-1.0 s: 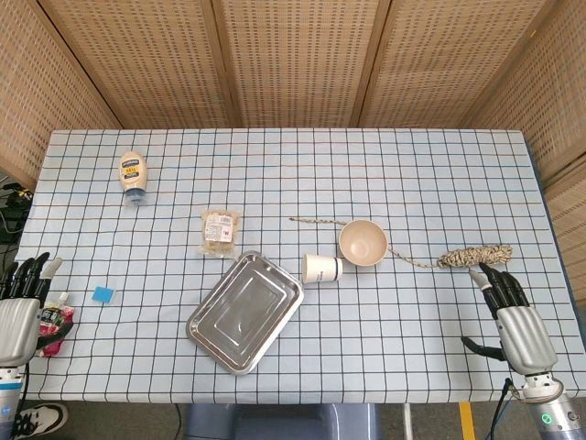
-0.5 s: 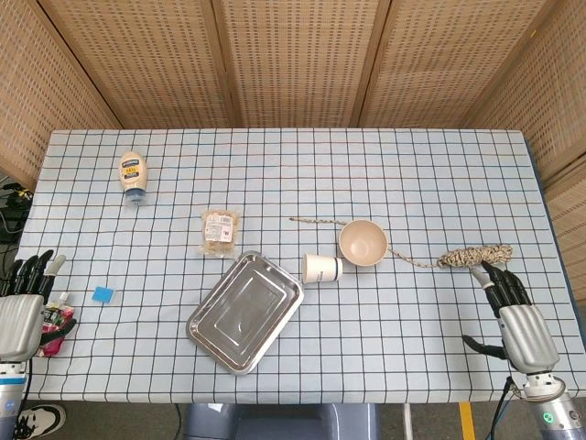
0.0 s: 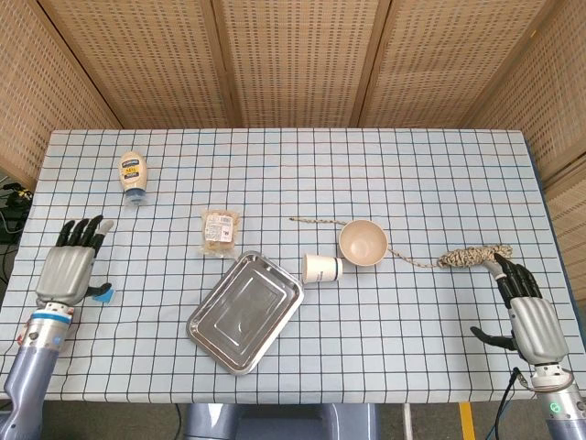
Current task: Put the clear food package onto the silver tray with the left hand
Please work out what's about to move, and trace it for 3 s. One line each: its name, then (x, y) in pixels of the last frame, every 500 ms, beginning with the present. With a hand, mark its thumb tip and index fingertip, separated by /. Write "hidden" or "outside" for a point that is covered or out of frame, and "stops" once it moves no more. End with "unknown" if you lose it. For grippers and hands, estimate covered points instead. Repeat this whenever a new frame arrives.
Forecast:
clear food package: (220, 233) (220, 233) (220, 233) (223, 234) (222, 225) (243, 291) (253, 304)
left robot hand: (110, 285)/(112, 222) (169, 256)/(179, 197) (202, 248)/(215, 194) (216, 250)/(228, 211) (210, 241)/(223, 203) (225, 299)/(254, 262) (204, 300)/(231, 249)
right robot hand: (472, 328)/(484, 261) (478, 322)/(494, 256) (483, 318)/(503, 252) (486, 317)/(507, 250) (483, 319)/(503, 252) (481, 322)/(499, 254) (479, 323)/(496, 256)

